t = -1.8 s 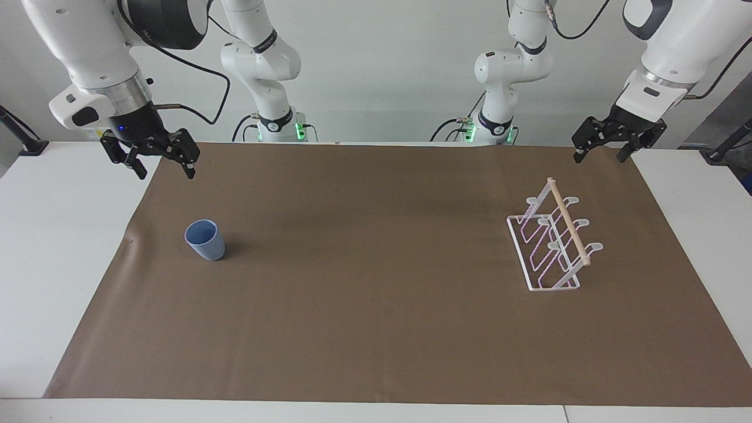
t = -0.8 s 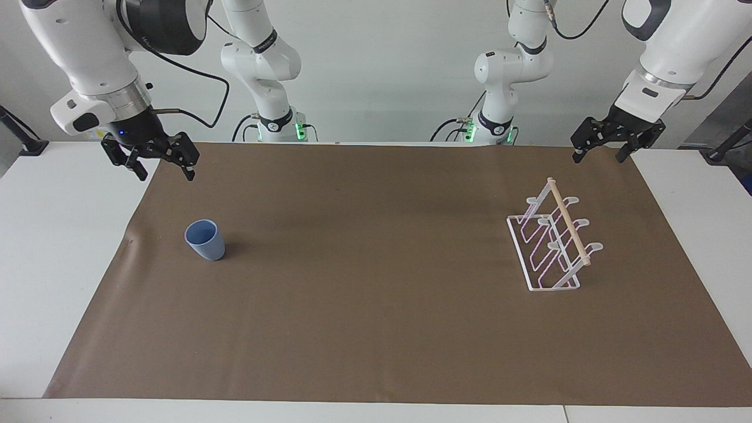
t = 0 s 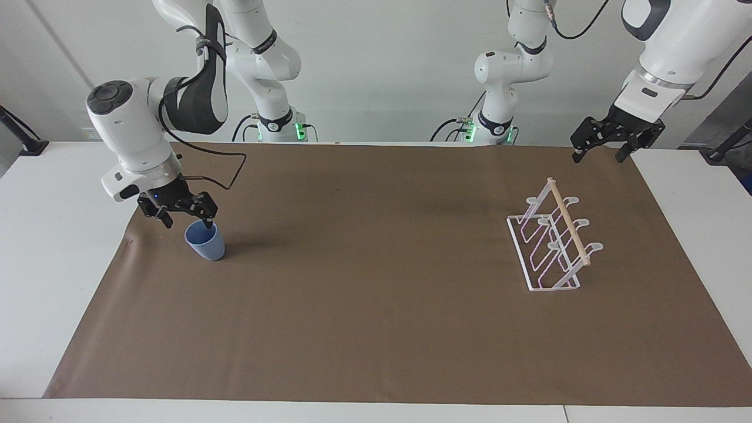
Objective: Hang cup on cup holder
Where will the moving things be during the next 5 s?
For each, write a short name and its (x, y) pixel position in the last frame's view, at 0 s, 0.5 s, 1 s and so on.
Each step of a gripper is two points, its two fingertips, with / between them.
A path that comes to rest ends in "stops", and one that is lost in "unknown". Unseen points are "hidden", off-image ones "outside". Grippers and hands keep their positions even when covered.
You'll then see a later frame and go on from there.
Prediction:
blue cup: (206, 240) (206, 240) (206, 240) (206, 240) (206, 240) (206, 240) (206, 240) (203, 232) (217, 217) (236, 207) (332, 168)
robot's left gripper: (576, 160)/(617, 160) (576, 160)/(617, 159) (576, 160)/(616, 159) (577, 159)/(617, 159) (578, 159)/(619, 158) (582, 159)/(622, 158) (582, 159)/(622, 157) (582, 159)/(622, 157) (583, 158)/(623, 157) (568, 147)/(594, 146) (537, 147)/(548, 145)
robot's right gripper: (171, 225)/(209, 225) (168, 233)/(205, 231) (171, 236)/(207, 234) (169, 236)/(204, 233) (171, 240)/(206, 237) (182, 241)/(203, 240) (192, 241)/(194, 241) (190, 235)/(192, 235) (208, 215)/(210, 215) (272, 195)/(273, 194) (333, 168)/(334, 167)

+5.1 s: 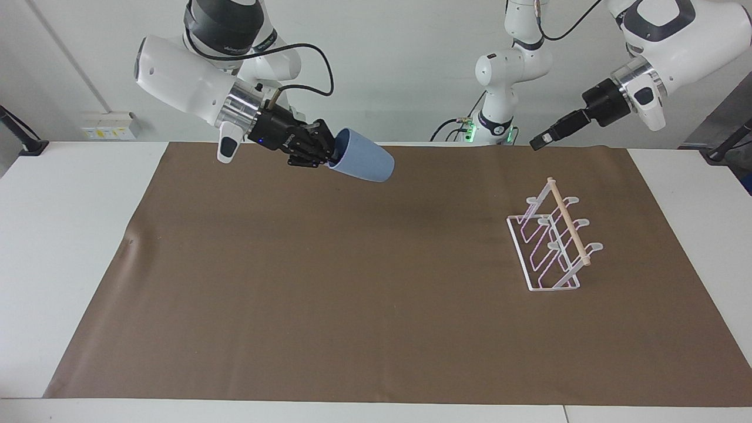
blue cup: (361, 156) (414, 155) (442, 151) (446, 151) (444, 152) (442, 153) (440, 154) stops
robot's left gripper: (532, 147)/(536, 143) (524, 156)/(509, 144) (493, 162)/(472, 147) (475, 164)/(457, 148) (471, 167)/(452, 151) (465, 167)/(447, 151) (461, 168)/(442, 152) (460, 171)/(444, 159) stops
robot's right gripper: (347, 166)/(348, 165) (414, 160)/(415, 160) (428, 155)/(429, 155) (430, 156)/(431, 155) (429, 156)/(430, 156) (428, 157)/(429, 157) (427, 158)/(428, 157) (425, 159)/(427, 159) (425, 159)/(426, 159) (417, 161)/(431, 154) (403, 164)/(427, 153)

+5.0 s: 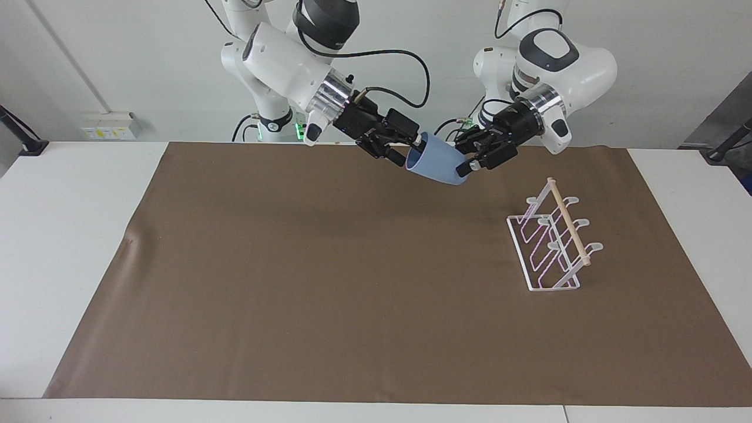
blue cup: (438, 159) (454, 172) (476, 187) (503, 193) (540, 200) (564, 224) (572, 244) (566, 248) (550, 253) (542, 257) (539, 258)
robot's left gripper: (458, 174)/(444, 163) (475, 185)/(464, 177) (486, 195)/(489, 189) (505, 195)/(520, 189) (557, 207)/(573, 201) (575, 241)/(595, 233) (570, 249)/(590, 240) (564, 252)/(586, 243) (560, 252)/(583, 243) (563, 248)/(593, 237) (561, 236)/(594, 227)
robot's right gripper: (404, 163)/(428, 152) (343, 198)/(374, 182) (277, 214)/(316, 201) (196, 168)/(243, 163) (152, 151)/(195, 151) (157, 156)/(198, 157) stops

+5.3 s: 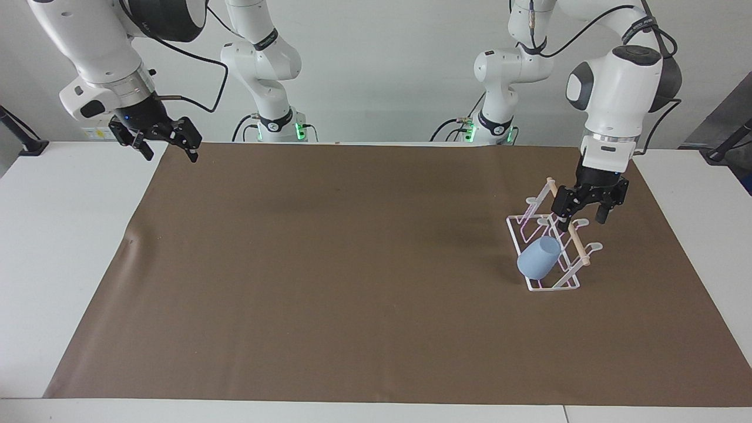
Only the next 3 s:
robot's left gripper: (568, 224)/(604, 217) (570, 183)/(611, 179) (571, 165)/(613, 163) (576, 160)/(618, 160) (575, 159)/(617, 159) (575, 158)/(617, 159) (582, 145)/(624, 145)

